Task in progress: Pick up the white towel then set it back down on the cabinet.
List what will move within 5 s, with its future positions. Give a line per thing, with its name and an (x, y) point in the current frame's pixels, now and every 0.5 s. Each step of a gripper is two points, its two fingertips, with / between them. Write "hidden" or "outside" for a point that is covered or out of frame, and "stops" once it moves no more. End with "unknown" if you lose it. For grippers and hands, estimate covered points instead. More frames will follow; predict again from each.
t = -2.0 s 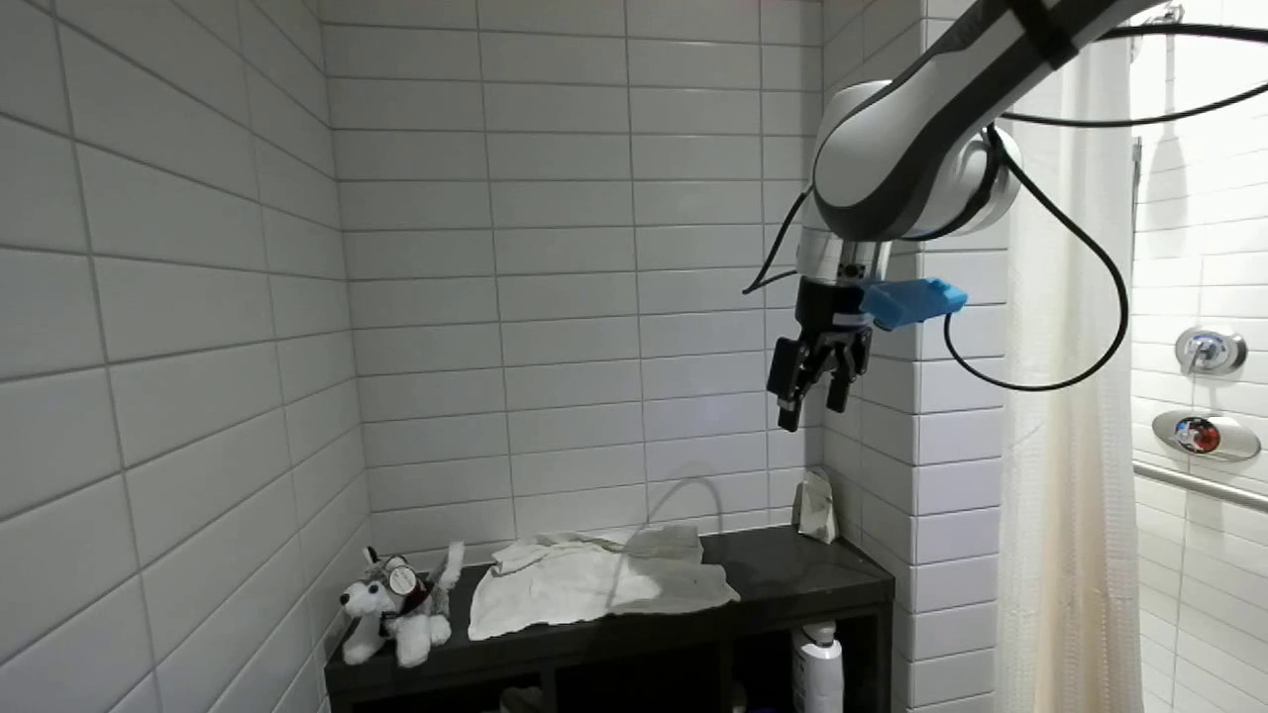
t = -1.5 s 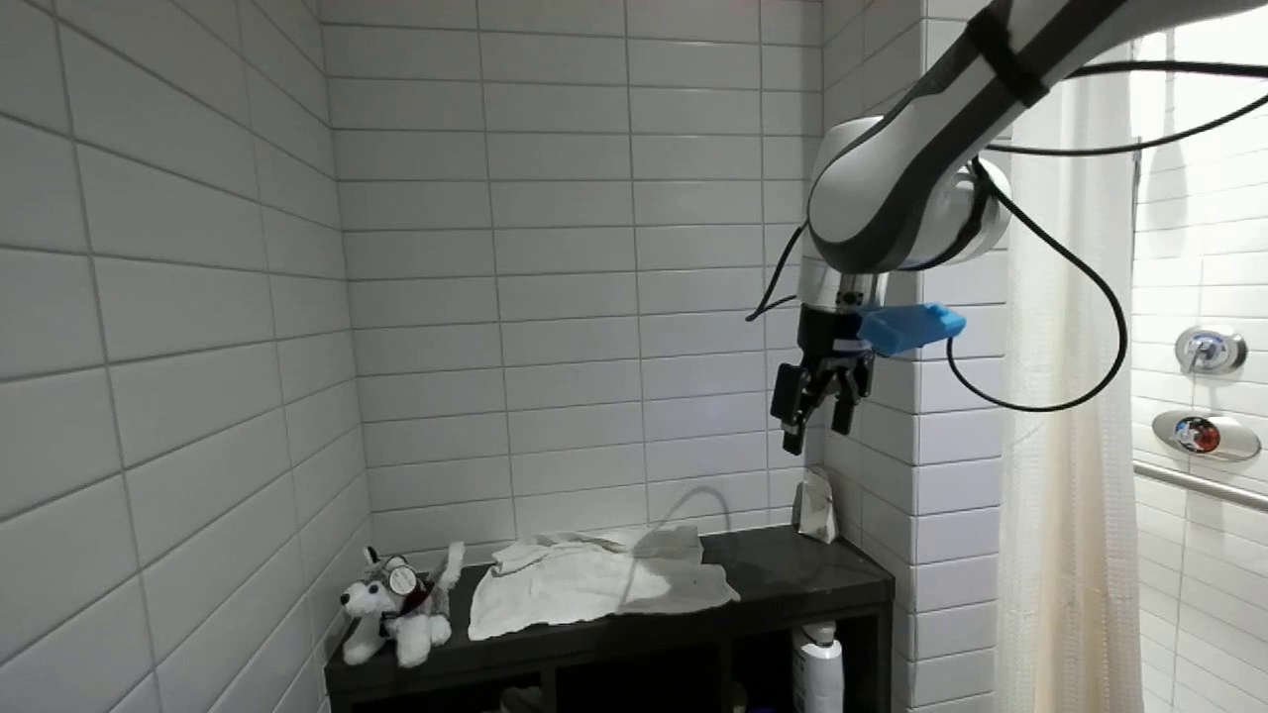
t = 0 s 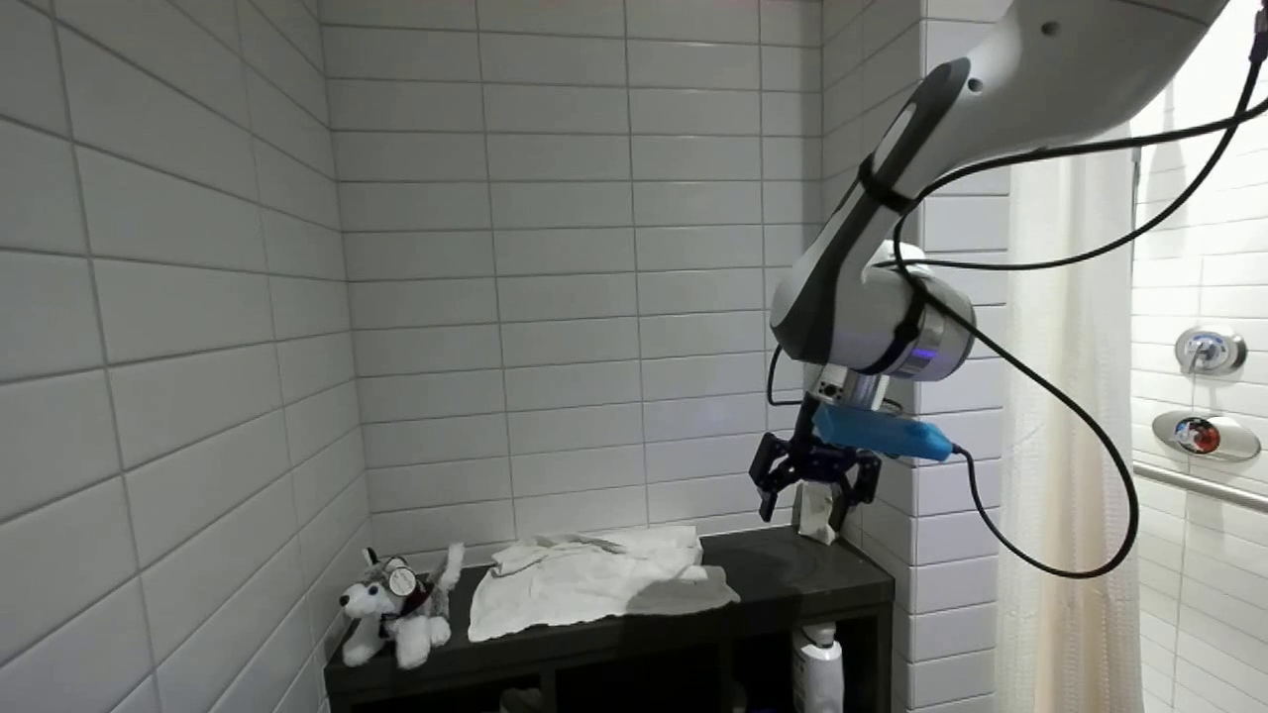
gripper: (830, 530)/(766, 522) (809, 528)/(747, 522) (778, 510)/(718, 503) (764, 511)/(706, 506) (771, 503)/(715, 501) (772, 529)/(718, 537) (769, 549)/(716, 560) stops

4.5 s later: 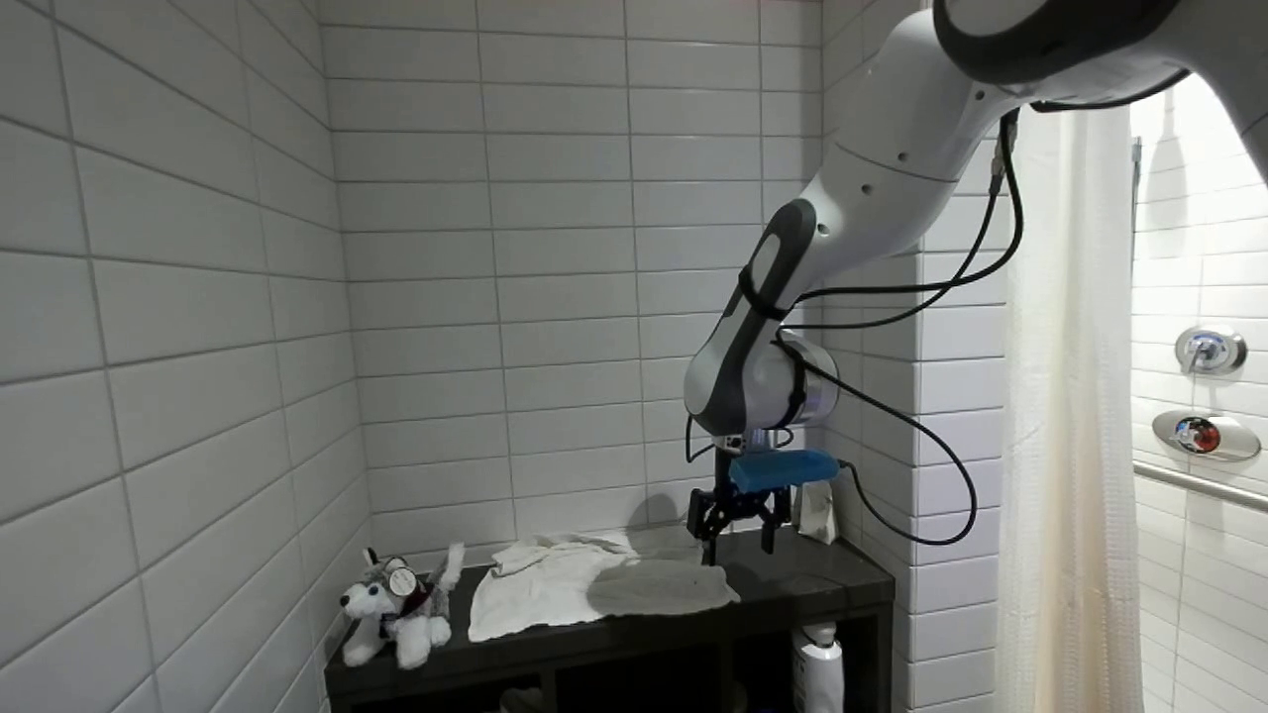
gripper: (765, 553)/(712, 565) (761, 551)/(708, 562) (757, 554)/(704, 565) (755, 559)/(703, 570) (749, 568)/(699, 579) (748, 571)/(698, 582) (740, 575)/(696, 587) (714, 577)/(698, 581) (708, 577)/(705, 578) (704, 576)/(701, 577) (690, 580)/(686, 581)

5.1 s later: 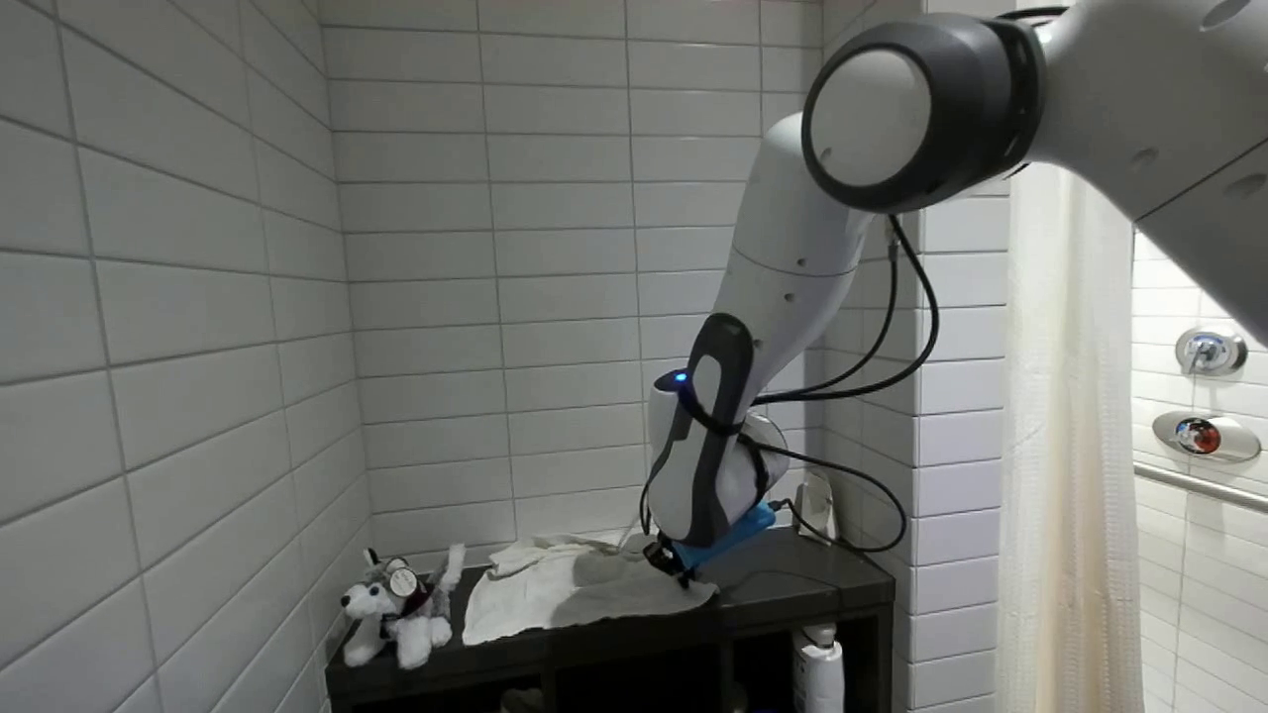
gripper: (687, 580)/(684, 582) (669, 565)/(666, 567) (662, 538)/(658, 539) (651, 524)/(648, 526) (651, 526)/(648, 528) (656, 530)/(653, 532) stops

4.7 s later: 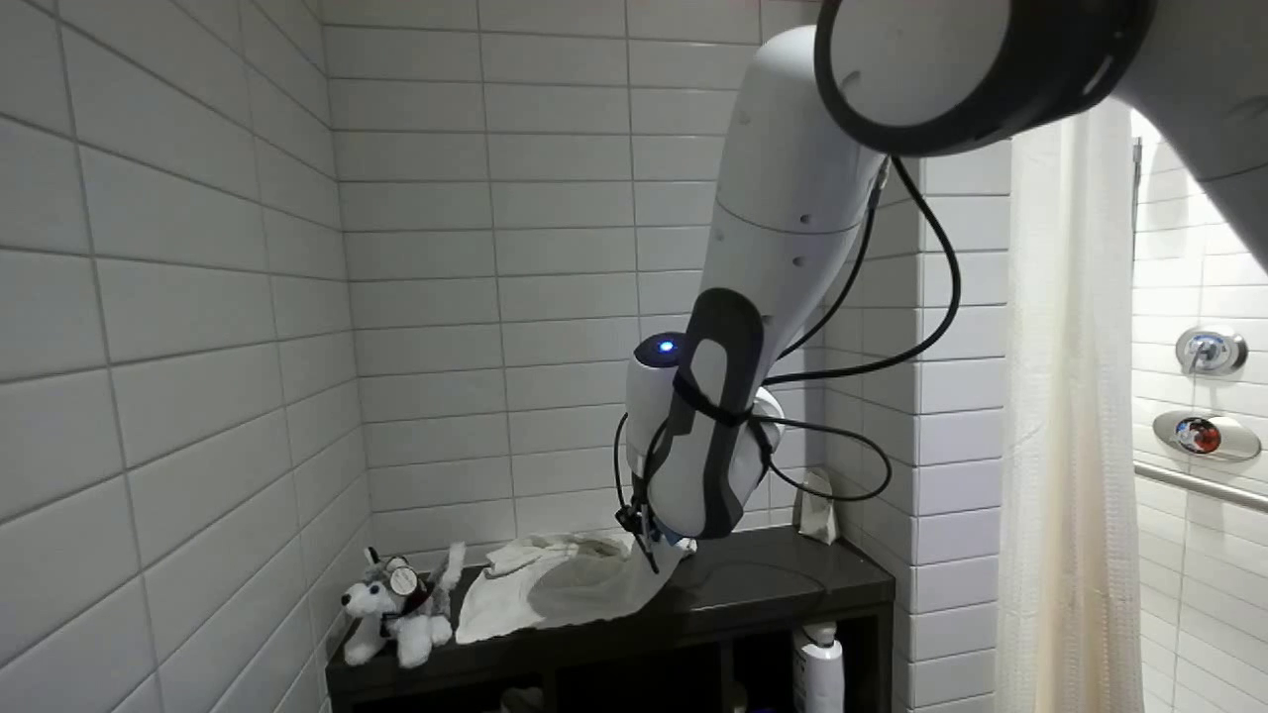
white towel: (569, 580) (569, 580) (560, 584) (551, 588) (553, 584) (514, 569) (483, 527) (390, 501) (367, 445) (419, 381) (416, 371)
gripper: (657, 534)/(654, 536) (656, 535)/(653, 537) (637, 536)/(634, 538) (620, 559)/(617, 562) (554, 524)/(550, 527) (502, 444)/(498, 446) (450, 355)/(445, 357) (363, 268)/(357, 269) (356, 222)/(349, 222) (401, 168)/(395, 168) (405, 177)/(399, 176)

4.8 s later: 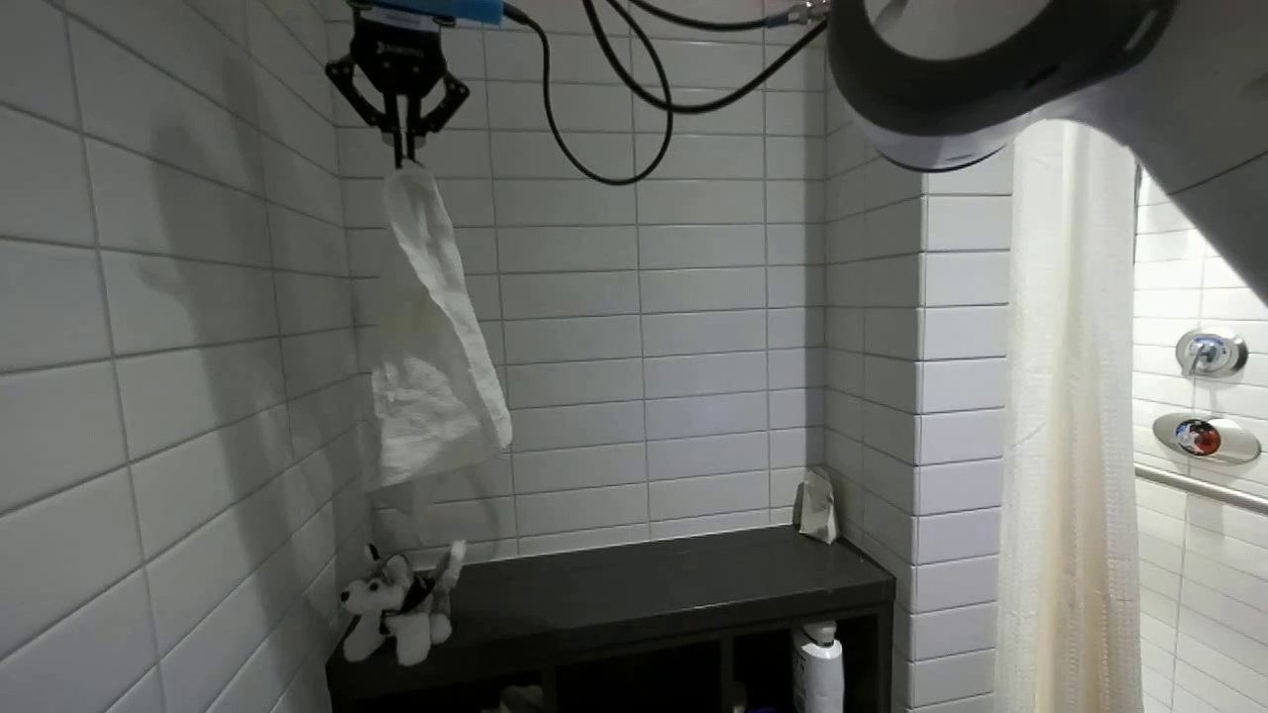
white towel: (430, 366) (395, 378) (359, 390) (332, 401) stops
gripper: (408, 173)/(402, 172) (375, 186)/(369, 186) (305, 181)/(298, 181) (303, 186)/(297, 186) stops

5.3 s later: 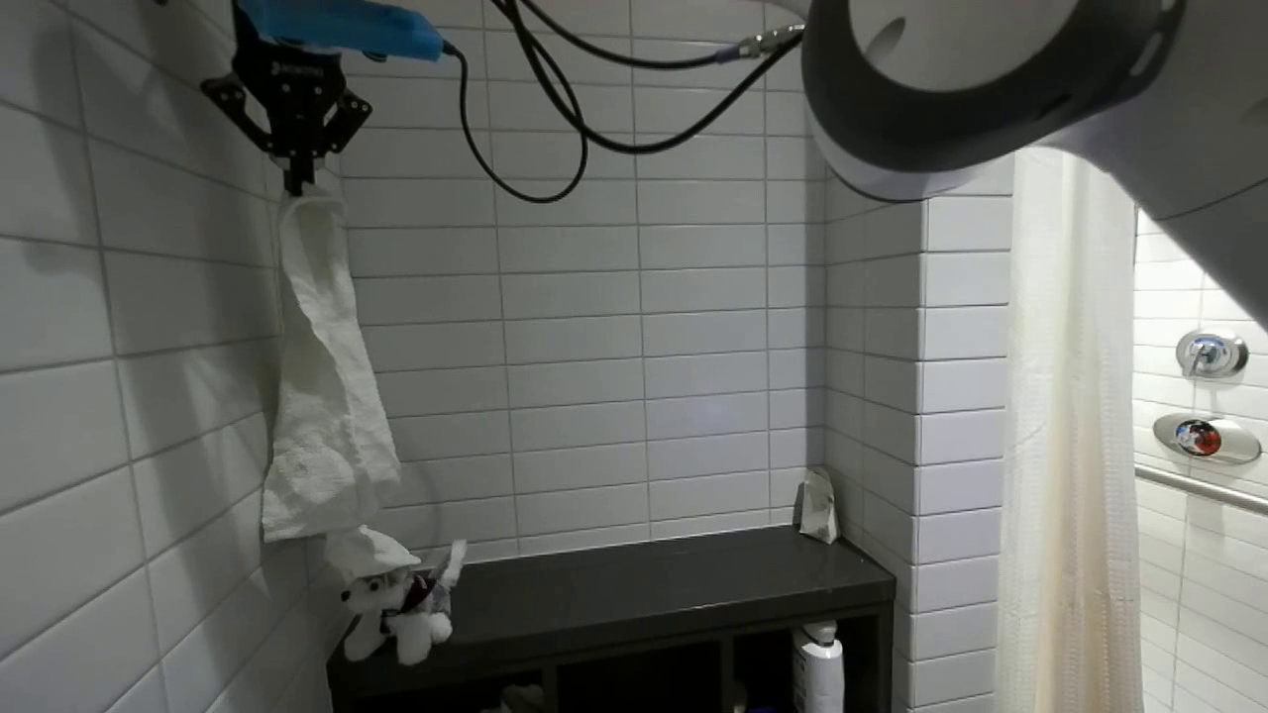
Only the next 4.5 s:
white towel: (329, 412) (357, 403) (415, 388) (449, 362) (470, 357) (489, 353) (496, 353) stops
gripper: (304, 195)/(298, 195) (343, 192)/(337, 192) (398, 193)/(393, 193) (432, 180)/(428, 180) (457, 182)/(453, 182) (482, 188)/(478, 188) stops

